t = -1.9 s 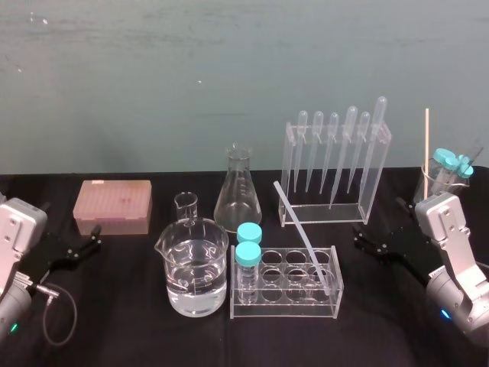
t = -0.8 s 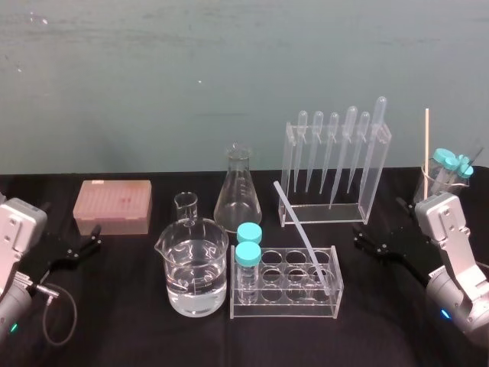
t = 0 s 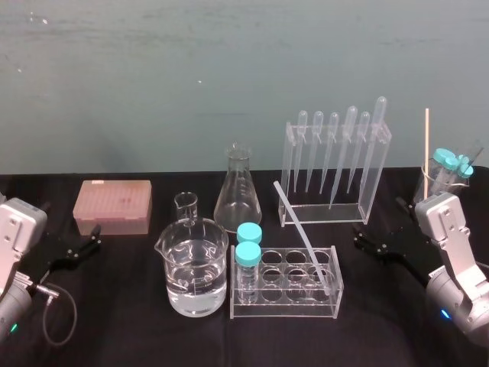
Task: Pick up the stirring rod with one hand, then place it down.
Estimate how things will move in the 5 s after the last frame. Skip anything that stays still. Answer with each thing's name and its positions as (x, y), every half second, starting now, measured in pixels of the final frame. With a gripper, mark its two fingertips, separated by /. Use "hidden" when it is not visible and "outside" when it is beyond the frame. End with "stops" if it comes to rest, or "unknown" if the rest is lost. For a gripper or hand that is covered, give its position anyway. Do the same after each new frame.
translucent white stirring rod: (303, 238) (301, 238) (300, 238) (300, 238) (300, 238) (302, 238) (303, 238) (303, 238) (303, 238) (311, 187) (322, 160)
robot's right gripper: (355, 224)/(395, 202) (355, 224)/(395, 202) (363, 201)/(406, 180) (313, 147)/(359, 116) (259, 199)/(293, 174) (260, 215)/(293, 194) (260, 213)/(292, 193) (266, 208)/(285, 197) (276, 205)/(280, 202) (284, 184)/(287, 182) (318, 102)/(322, 100)

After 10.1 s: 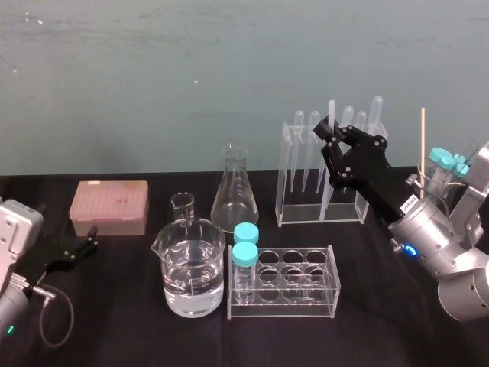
translucent white stirring rod: (329, 161) (329, 161) (321, 177) (324, 197) (321, 201) (314, 216) (310, 225) (307, 231) (303, 237) stops
robot's right gripper: (323, 123)/(327, 121) (323, 123)/(326, 121) (310, 142)/(313, 139) (310, 165)/(313, 162) (308, 166)/(310, 163) (298, 180)/(301, 177) (291, 193)/(294, 190) (292, 191)/(295, 188) (284, 195)/(297, 181) (278, 200)/(303, 172) (333, 151)/(370, 129)

